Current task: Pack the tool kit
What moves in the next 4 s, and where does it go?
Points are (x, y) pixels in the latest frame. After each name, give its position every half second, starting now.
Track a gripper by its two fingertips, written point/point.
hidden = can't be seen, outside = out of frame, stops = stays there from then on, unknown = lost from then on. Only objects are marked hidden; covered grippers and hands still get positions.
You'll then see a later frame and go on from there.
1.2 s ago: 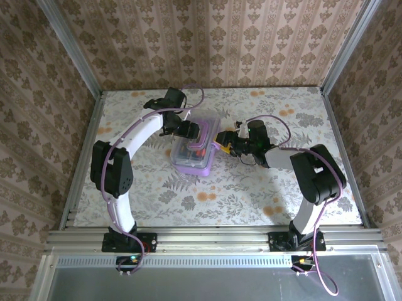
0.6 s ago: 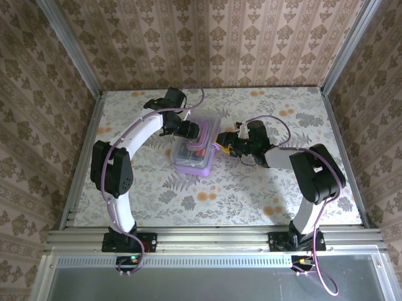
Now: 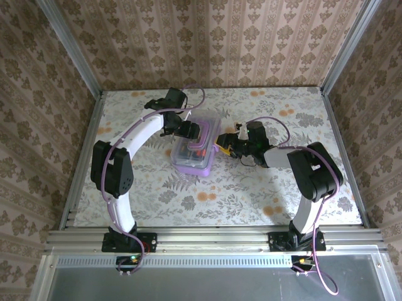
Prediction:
purple toolbox with clear lid: (196, 142) (196, 142) (196, 142) (197, 140) (205, 140) (211, 140) (217, 140) (220, 140) (220, 140)
robot's left gripper: (181, 133)/(195, 136) (182, 133)/(196, 136) (182, 133)/(196, 136) (182, 130)/(196, 134) (186, 129)/(201, 132) (203, 134)/(223, 135) (181, 120)/(203, 124) (129, 160)/(153, 162) (119, 154)/(141, 153)
robot's right gripper: (215, 142)/(220, 147) (214, 142)/(219, 147) (214, 141)/(218, 146) (214, 139)/(215, 143) (221, 135)/(223, 140) (239, 126)/(244, 134) (253, 111)/(264, 123) (261, 142)/(284, 139) (263, 145)/(285, 143)

